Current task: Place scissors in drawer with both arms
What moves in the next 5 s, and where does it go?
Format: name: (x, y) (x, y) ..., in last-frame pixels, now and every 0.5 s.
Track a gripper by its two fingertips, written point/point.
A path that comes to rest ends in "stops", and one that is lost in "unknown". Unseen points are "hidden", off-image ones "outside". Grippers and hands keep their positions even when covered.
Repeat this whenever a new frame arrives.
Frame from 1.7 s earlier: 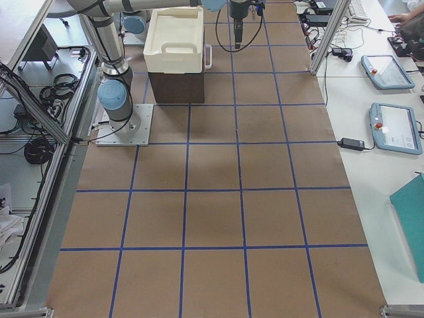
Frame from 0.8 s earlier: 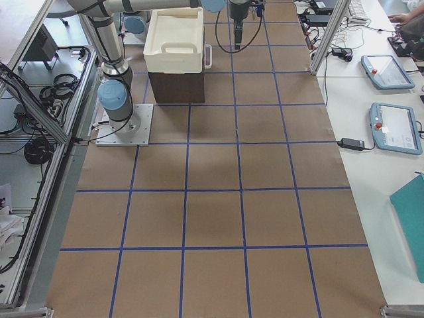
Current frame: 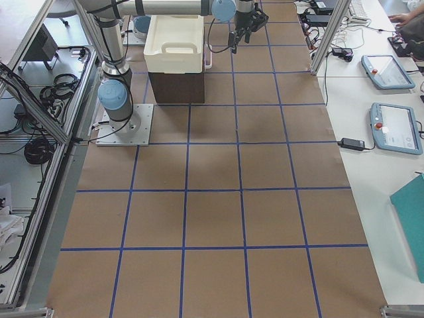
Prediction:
robot's left gripper: outside outside/(226, 3) outside/(233, 1) (254, 1)/(243, 3) (257, 7)/(247, 8) (256, 10)/(246, 11) stops
robot's right gripper: (246, 44)/(234, 53) (242, 48)/(227, 52) (236, 55)/(220, 54) (230, 56)/(214, 53) (226, 58)/(211, 54) (225, 60)/(210, 55) (224, 61)/(209, 56) (224, 62)/(209, 57) stops

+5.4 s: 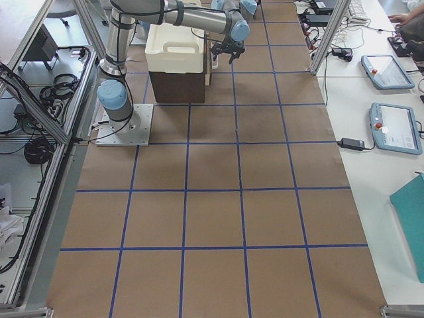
wooden drawer with white handle: (195, 60) (200, 60) (204, 60) (208, 60) (211, 60) (214, 60) (216, 61) (219, 61) (220, 61) stops
robot's left gripper: (255, 11)/(246, 12) (255, 12)/(246, 13) (254, 13)/(248, 13) (253, 11)/(249, 12) (250, 6)/(246, 8) (244, 1)/(240, 3) outside/(238, 1) outside outside outside outside
robot's right gripper: (228, 64)/(214, 61) (233, 62)/(219, 60) (239, 60)/(224, 59) (242, 59)/(227, 59) (246, 59)/(231, 59) (249, 60)/(234, 60) (252, 59)/(237, 60) (254, 60)/(240, 61) (256, 62)/(242, 63) stops

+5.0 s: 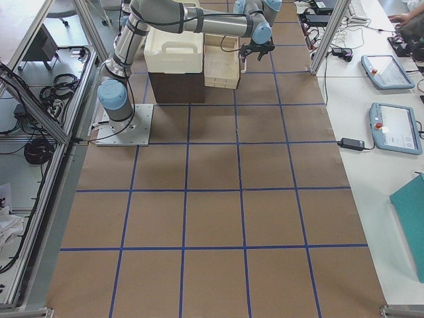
orange-handled scissors: hidden hidden hidden hidden (223, 42) (222, 51) (221, 55) (221, 57) stops
robot's left gripper: outside outside (235, 1)/(229, 1) (233, 27)/(227, 27) (226, 45)/(219, 44) (225, 53)/(219, 52) (225, 57)/(219, 56) (227, 57)/(214, 55) (232, 43)/(215, 44) (245, 7)/(231, 15) outside
robot's right gripper: (258, 61)/(243, 62) (258, 50)/(243, 52) (258, 43)/(247, 50) (259, 47)/(253, 58) (253, 46)/(253, 58) (252, 45)/(254, 57) (252, 46)/(254, 59) (251, 47)/(252, 60) (250, 46)/(251, 59) stops

